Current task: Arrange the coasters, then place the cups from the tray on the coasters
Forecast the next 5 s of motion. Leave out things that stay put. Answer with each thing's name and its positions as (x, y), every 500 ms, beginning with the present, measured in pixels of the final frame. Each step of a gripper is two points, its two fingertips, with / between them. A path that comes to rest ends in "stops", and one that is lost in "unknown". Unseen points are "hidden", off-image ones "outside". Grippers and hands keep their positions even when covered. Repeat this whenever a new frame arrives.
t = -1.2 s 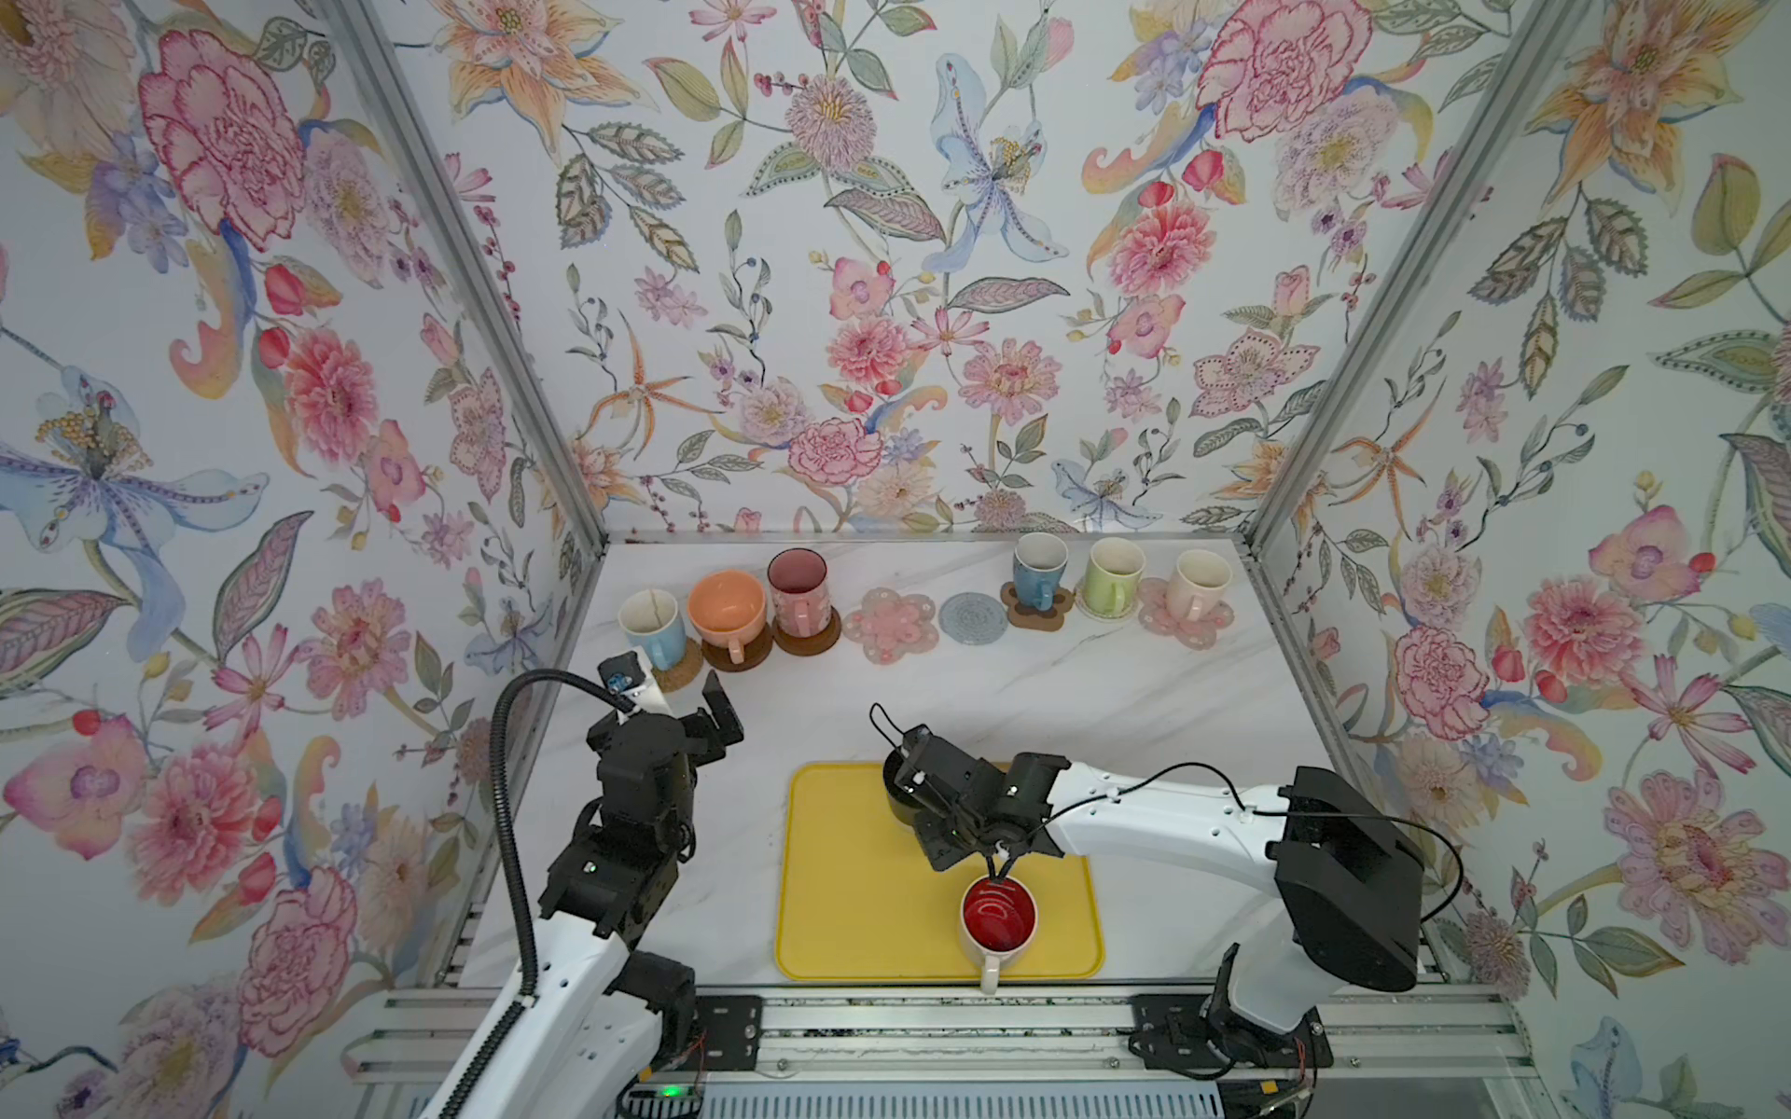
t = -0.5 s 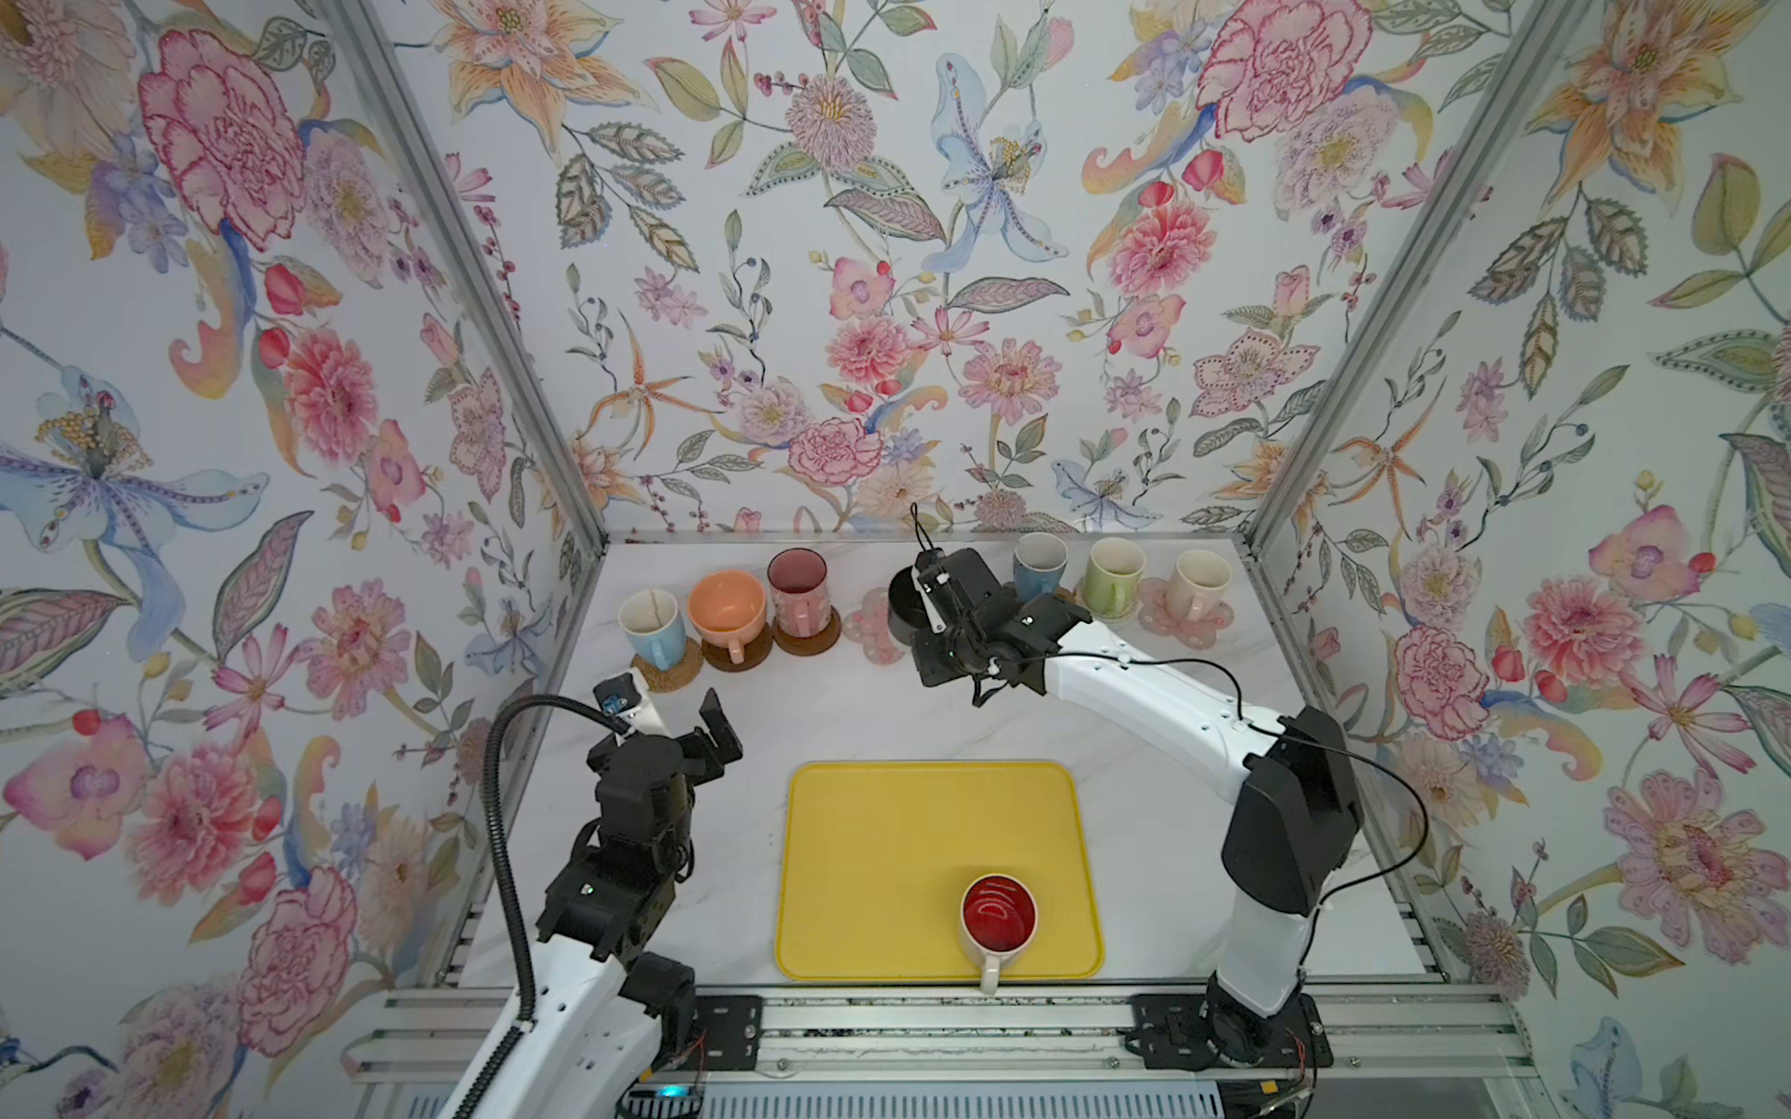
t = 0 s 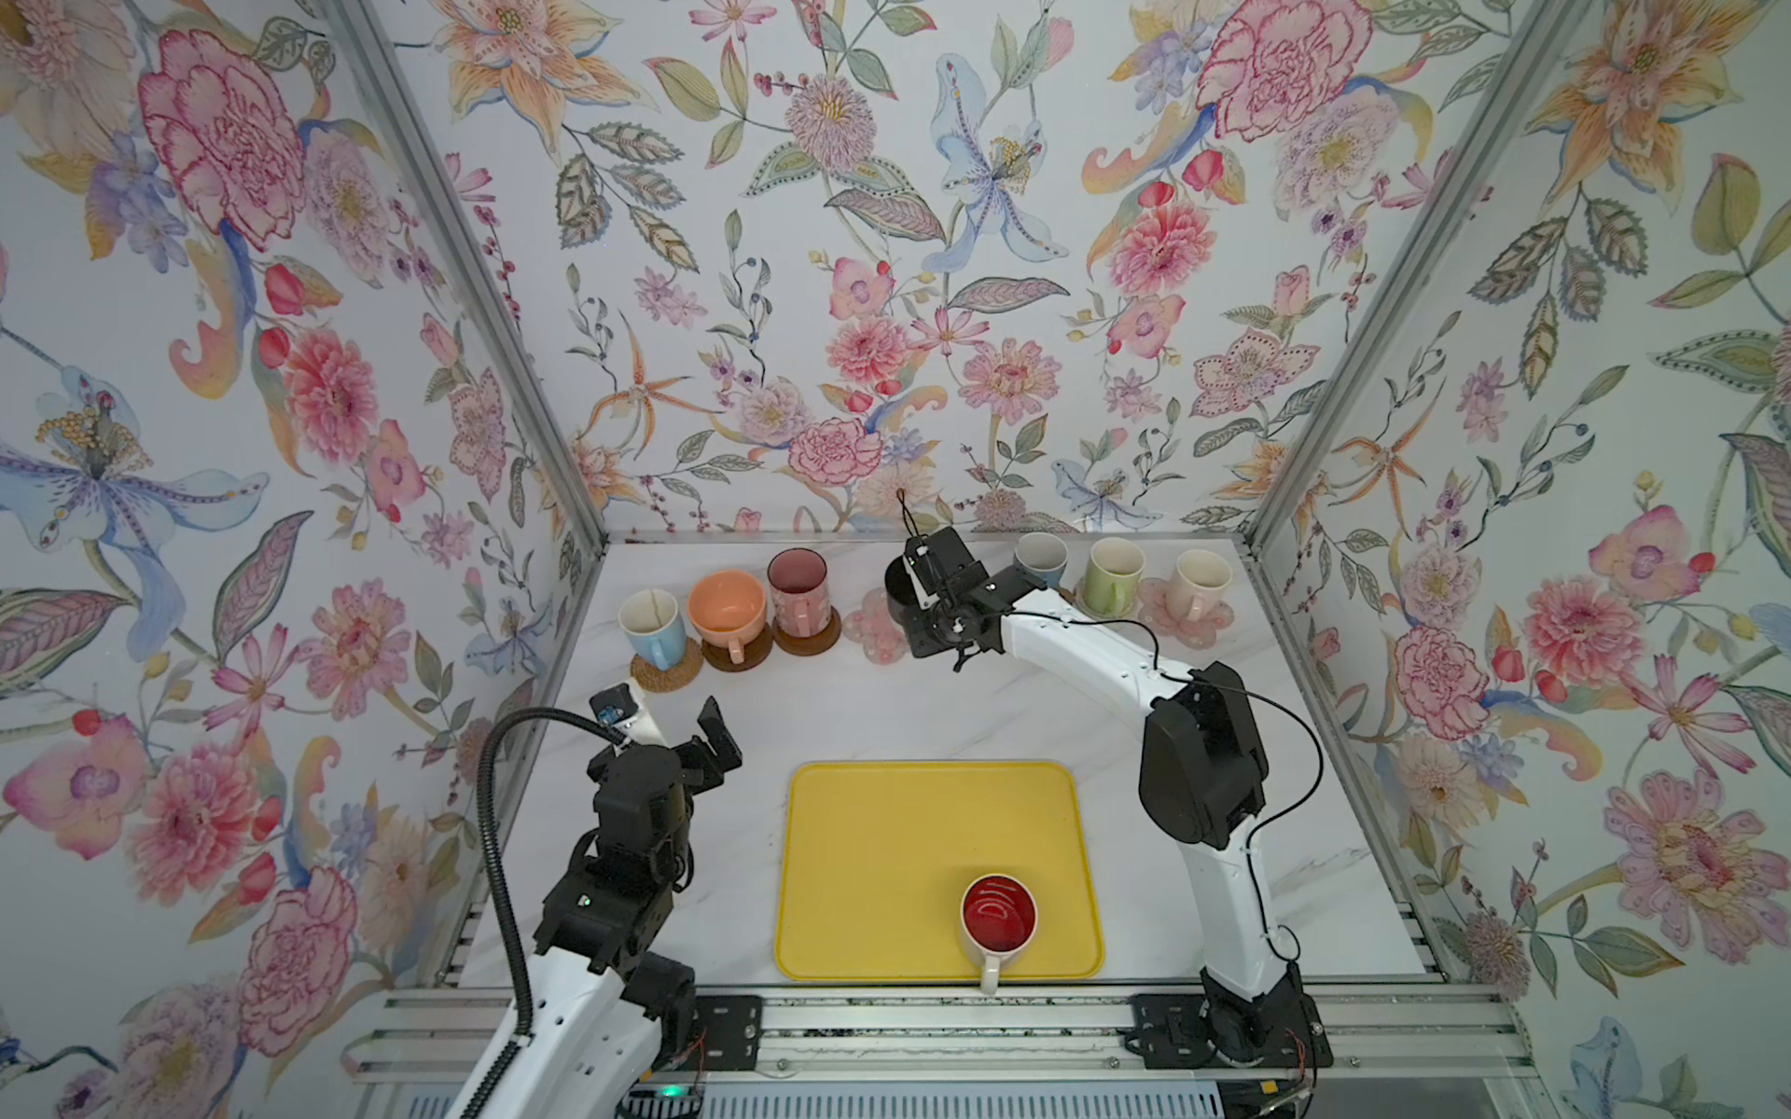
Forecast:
white mug with red interior: (996, 923) (996, 923) (996, 923) (996, 923) (996, 923) (996, 923) (996, 923) hidden (996, 923) (996, 915) (999, 887)
right gripper: (907, 627)/(923, 624) (900, 624)/(917, 621) (894, 622)/(911, 619) (891, 618)/(905, 615) (878, 617)/(902, 613) (872, 625)/(929, 621) (943, 787)/(1006, 787) (953, 974)/(1021, 974) (949, 1010)/(1021, 1010) (963, 976)/(996, 976) (971, 943)/(991, 943)

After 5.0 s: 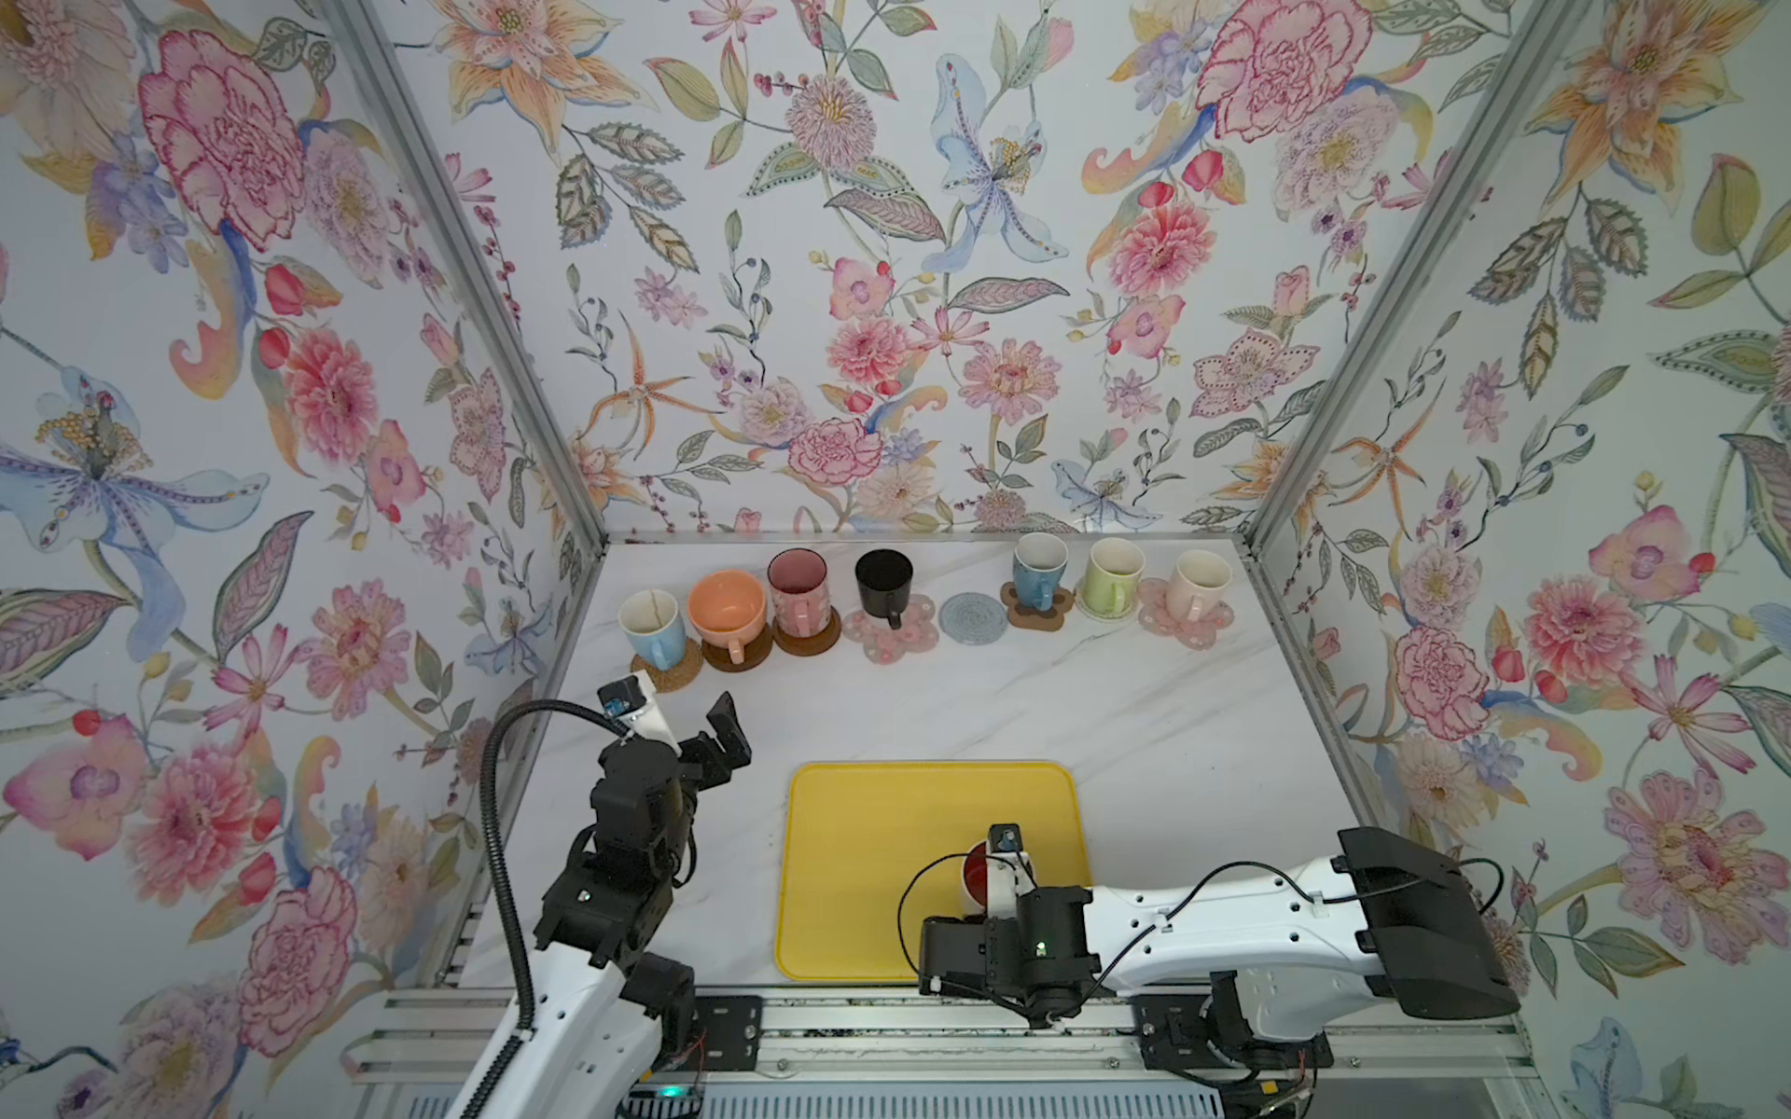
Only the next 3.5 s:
white mug with red interior: (999, 887) (985, 739) hidden (974, 596) stops
left gripper: (649, 694)/(728, 694) (649, 697)/(728, 697) (649, 697)/(728, 697) (649, 697)/(728, 697) (649, 697)/(726, 697) (643, 697)/(716, 695) (634, 697)/(702, 692) (610, 716)/(673, 709)
right gripper: (971, 943)/(991, 943) (971, 781)/(988, 781) (968, 649)/(985, 646) (968, 618)/(985, 615) (972, 618)/(989, 615) (984, 615)/(1012, 613) (1001, 609)/(1047, 609) (1101, 701)/(1158, 699)

